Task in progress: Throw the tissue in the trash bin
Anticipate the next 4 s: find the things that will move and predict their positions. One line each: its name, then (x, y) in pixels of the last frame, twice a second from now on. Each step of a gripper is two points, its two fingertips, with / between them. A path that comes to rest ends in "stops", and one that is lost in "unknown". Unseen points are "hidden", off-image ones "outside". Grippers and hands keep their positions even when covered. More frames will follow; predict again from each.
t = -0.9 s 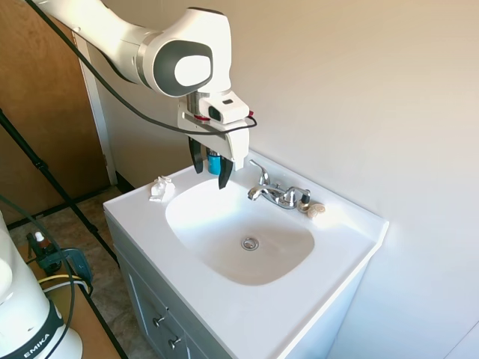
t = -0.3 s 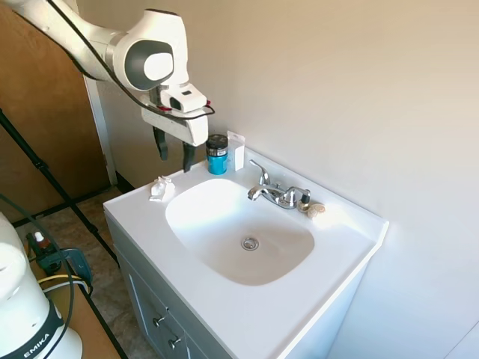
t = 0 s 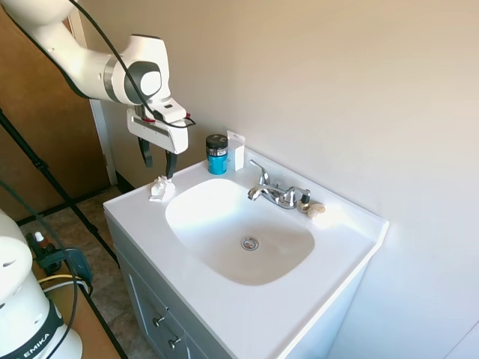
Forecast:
crumpled white tissue: (162, 189) (162, 189) (162, 190) (163, 191) (163, 190) (150, 175) (140, 165) hidden hidden
gripper: (169, 177)/(151, 167) (175, 186)/(158, 176) (175, 187)/(161, 179) (171, 189)/(163, 183) (166, 182)/(166, 182) (148, 157)/(148, 157) (145, 162)/(145, 162) (150, 163)/(148, 162) (152, 153)/(145, 151)

